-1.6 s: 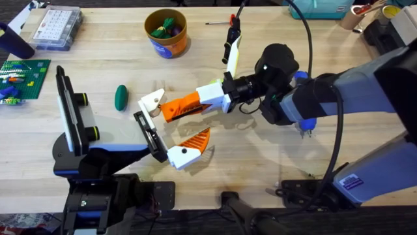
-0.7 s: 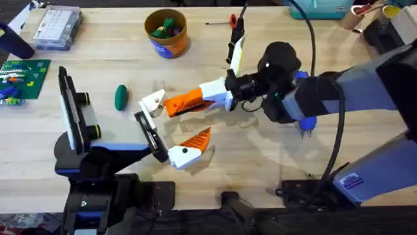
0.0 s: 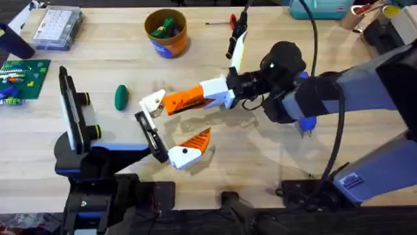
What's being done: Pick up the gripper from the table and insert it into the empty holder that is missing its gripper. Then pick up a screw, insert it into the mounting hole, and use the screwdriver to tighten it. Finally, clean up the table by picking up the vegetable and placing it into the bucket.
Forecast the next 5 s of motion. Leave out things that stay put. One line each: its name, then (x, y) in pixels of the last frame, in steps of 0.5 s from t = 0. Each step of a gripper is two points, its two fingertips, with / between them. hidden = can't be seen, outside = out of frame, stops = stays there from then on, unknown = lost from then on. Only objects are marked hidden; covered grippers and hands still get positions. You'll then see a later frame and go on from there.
orange gripper finger: (182, 102) (182, 101) (181, 101) (178, 100) (175, 99) stops
robot's right gripper: (186, 101)/(186, 101) (187, 102)/(187, 102) (186, 101)/(186, 101) (182, 100)/(182, 100) (178, 99)/(178, 99) (178, 99)/(178, 99) (177, 98)/(177, 98) (176, 99)/(176, 99) (175, 100)/(175, 100) (178, 104)/(178, 104) (173, 105)/(173, 105)

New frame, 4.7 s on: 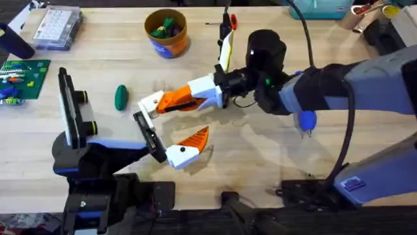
orange gripper finger: (175, 101) (174, 101) (174, 101) (173, 101) (169, 104) (169, 104) (170, 105) (172, 106) (179, 111) (176, 107) (171, 102)
robot's left gripper: (192, 102)/(212, 130) (187, 97)/(208, 124) (189, 100)/(209, 126) (192, 103)/(211, 130) (192, 103)/(211, 130) (192, 103)/(210, 130) (193, 104)/(211, 132) (195, 106)/(213, 136) (202, 112)/(217, 147) (199, 107)/(215, 140) (192, 100)/(212, 129)
robot's right gripper: (177, 104)/(177, 104) (169, 104)/(169, 104) (172, 102)/(172, 102) (174, 102)/(174, 102) (165, 104)/(165, 104) (164, 104)/(164, 104) (158, 105)/(167, 114) (161, 103)/(175, 120) (173, 95)/(186, 114) (176, 94)/(187, 111) (180, 98)/(188, 111)

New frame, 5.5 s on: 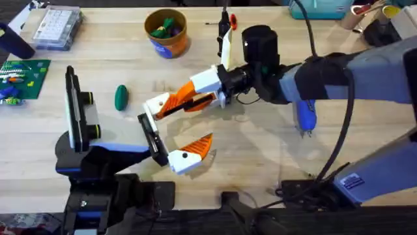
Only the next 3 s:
robot's right gripper: (180, 98)/(187, 108) (184, 103)/(184, 103) (181, 102)/(181, 102) (179, 101)/(179, 101) (176, 98)/(179, 102) (175, 98)/(178, 102) (176, 94)/(183, 104)

